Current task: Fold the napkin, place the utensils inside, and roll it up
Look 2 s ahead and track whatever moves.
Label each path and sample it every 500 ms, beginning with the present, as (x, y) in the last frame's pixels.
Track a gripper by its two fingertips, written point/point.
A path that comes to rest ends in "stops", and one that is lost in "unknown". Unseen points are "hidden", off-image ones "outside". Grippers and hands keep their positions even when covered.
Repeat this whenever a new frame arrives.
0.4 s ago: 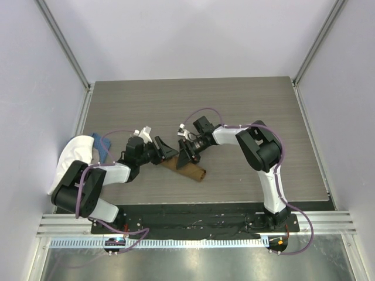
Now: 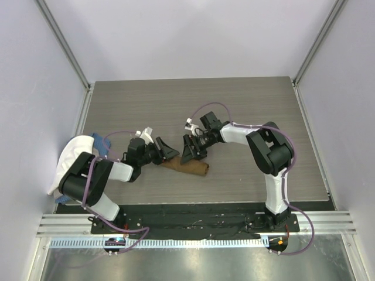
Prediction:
robot's left gripper: (173, 156)/(179, 152) (174, 154)/(180, 150) (168, 130)/(180, 128) (117, 120)/(135, 112) (115, 140)/(135, 135)
robot's right gripper: (182, 163)/(190, 163) (194, 158)/(207, 153) (211, 147)/(227, 144) (236, 134)/(256, 135) (241, 136)/(261, 138)

